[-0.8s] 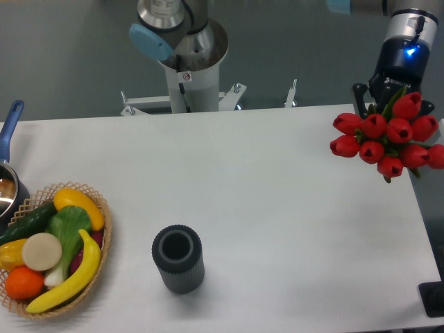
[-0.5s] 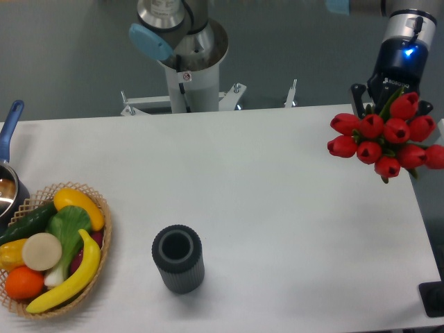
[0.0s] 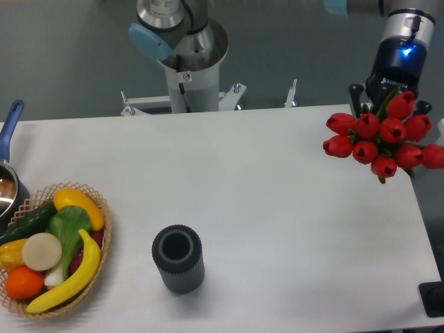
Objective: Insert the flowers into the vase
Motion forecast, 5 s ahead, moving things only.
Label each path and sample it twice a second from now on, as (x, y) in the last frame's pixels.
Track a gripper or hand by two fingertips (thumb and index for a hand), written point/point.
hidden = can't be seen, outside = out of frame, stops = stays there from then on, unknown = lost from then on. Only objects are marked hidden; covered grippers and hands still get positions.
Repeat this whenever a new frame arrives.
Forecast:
red tulip bouquet: (383, 138) (355, 146) (318, 146) (280, 149) (232, 162) (194, 168) (165, 174) (154, 185) (159, 200) (168, 216) (174, 222)
gripper: (380, 153)/(363, 149) (363, 162)/(346, 156) (314, 175)/(298, 166) (277, 183)/(262, 172) (234, 206)/(221, 193) (195, 212)/(184, 198) (175, 214)/(165, 200) (162, 224)/(153, 210) (165, 232)/(156, 217) (171, 242)/(163, 228) (180, 247)/(172, 234)

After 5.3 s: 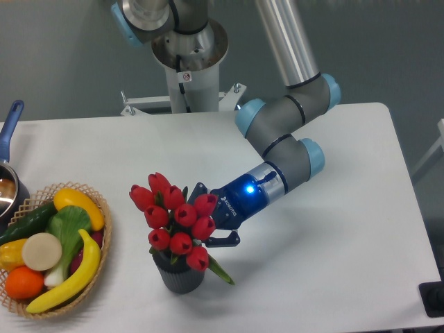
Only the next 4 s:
red tulip bouquet: (177, 225) (177, 228) (180, 228) (185, 238) (175, 243) (178, 242) (176, 236) (168, 218) (165, 216)
dark gray ribbed vase: (178, 259) (178, 259) (178, 259) (178, 259) (178, 259) (178, 259) (177, 255) (171, 243) (170, 237)
human hand: outside outside outside outside outside (186, 332)/(211, 318) (176, 312)/(206, 279) (163, 271)/(197, 243) outside
gripper: (182, 246)/(173, 233) (181, 248)/(173, 235) (184, 252)/(174, 236) (190, 257)/(171, 228) (197, 258)/(171, 219) (211, 249)/(182, 212) (285, 220)/(248, 193) (342, 177)/(297, 160) (406, 121)/(358, 116)

